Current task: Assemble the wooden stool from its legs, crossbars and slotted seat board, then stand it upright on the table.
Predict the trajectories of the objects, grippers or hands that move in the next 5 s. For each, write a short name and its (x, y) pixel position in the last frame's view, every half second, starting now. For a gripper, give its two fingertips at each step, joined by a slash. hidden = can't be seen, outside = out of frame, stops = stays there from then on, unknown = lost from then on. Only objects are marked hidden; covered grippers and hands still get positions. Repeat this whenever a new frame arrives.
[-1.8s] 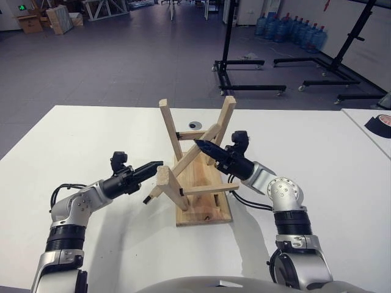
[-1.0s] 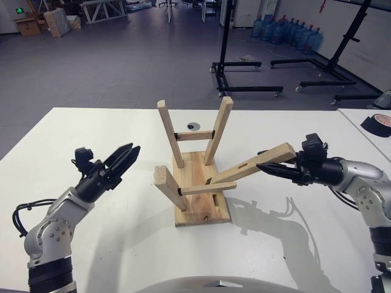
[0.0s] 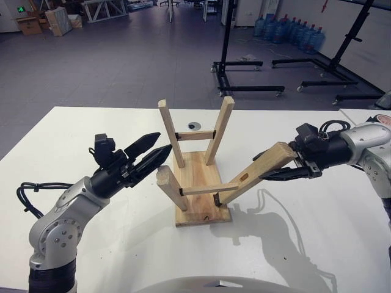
wooden stool: (197, 168) (196, 167) (194, 165) (192, 165) (190, 165) (189, 164) (188, 164) (189, 161) (190, 158) (190, 157) (189, 154)
wooden stool leg: (257, 175) (248, 173) (239, 173) (234, 174) (229, 173) (226, 172) (224, 171) (222, 168) (221, 166) (221, 164) (223, 159)
left gripper: (160, 133)/(172, 145) (157, 131)/(169, 142) (154, 129)/(167, 140) (155, 128)/(169, 140) (155, 125)/(170, 137) (154, 121)/(169, 132) (153, 116)/(169, 127) (149, 112)/(166, 119) (146, 110)/(164, 114) (147, 109)/(165, 113) (151, 108)/(169, 114)
right gripper: (258, 177)/(253, 159) (251, 175)/(244, 158) (243, 175)/(236, 158) (236, 178)/(230, 161) (230, 178)/(224, 160) (227, 176)/(221, 159) (224, 175)/(219, 159) (222, 171)/(218, 156) (221, 168)/(218, 153) (220, 168)/(217, 152) (219, 167)/(215, 143)

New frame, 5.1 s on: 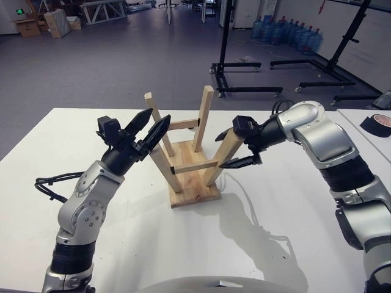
wooden stool: (189, 154) (189, 152) (195, 153) (198, 154) (199, 158) (200, 164) (200, 171) (196, 192) stops
wooden stool leg: (224, 157) (225, 153) (235, 149) (239, 147) (238, 147) (234, 149) (229, 152) (224, 187) (218, 191) stops
left gripper: (152, 108)/(170, 115) (164, 109)/(181, 118) (188, 112)/(205, 121) (206, 115)/(223, 125) (207, 110)/(223, 123) (189, 94)/(205, 110) (171, 78)/(186, 98) (172, 81)/(194, 105) (160, 83)/(183, 104) (151, 138)/(169, 160) (144, 205)/(158, 231)
right gripper: (219, 167)/(215, 140) (221, 144)/(221, 115) (216, 185)/(218, 154) (204, 194)/(212, 172) (198, 188)/(210, 177) (210, 190)/(217, 180) (221, 191)/(223, 183) (228, 206)/(230, 198) (226, 191)/(228, 192) (237, 204)/(239, 195) (251, 225)/(252, 201)

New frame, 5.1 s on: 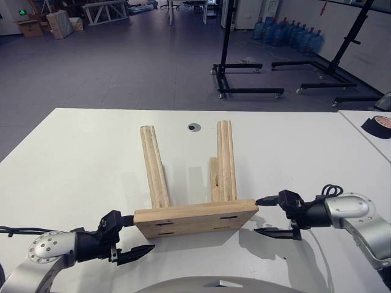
wooden stool: (194, 192) (194, 192) (193, 192) (196, 191) (197, 190) (199, 189) (200, 187) (202, 178) (199, 164) (191, 137) (190, 131)
wooden stool leg: (217, 190) (217, 190) (218, 193) (221, 192) (222, 191) (223, 190) (223, 189) hidden hidden (224, 160) (224, 159)
left gripper: (143, 219)/(155, 245) (149, 216)/(159, 240) (150, 216)/(160, 236) (151, 217)/(158, 233) (155, 217)/(161, 231) (158, 216)/(164, 229) (157, 214)/(163, 225) (148, 196)/(154, 205) (128, 161)/(139, 157) (131, 136)/(137, 123) (125, 125)/(136, 113)
right gripper: (254, 230)/(255, 203) (237, 237)/(242, 210) (233, 233)/(238, 212) (235, 230)/(238, 212) (236, 229)/(239, 212) (237, 228)/(240, 212) (239, 224)/(243, 210) (249, 214)/(253, 202) (246, 194)/(251, 191) (238, 130)/(238, 140) (243, 108)/(252, 121)

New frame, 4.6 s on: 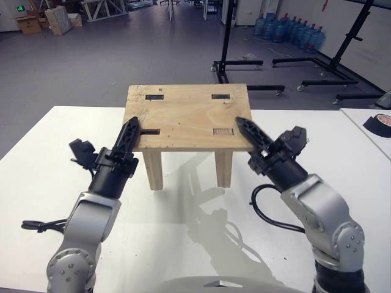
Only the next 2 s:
left gripper: (132, 131)/(136, 117) (123, 124)/(136, 112) (115, 117)/(137, 108) (106, 111)/(135, 106) (95, 110)/(126, 113)
right gripper: (236, 117)/(235, 130) (245, 105)/(256, 118) (253, 93)/(278, 107) (262, 87)/(295, 99) (269, 107)/(299, 108)

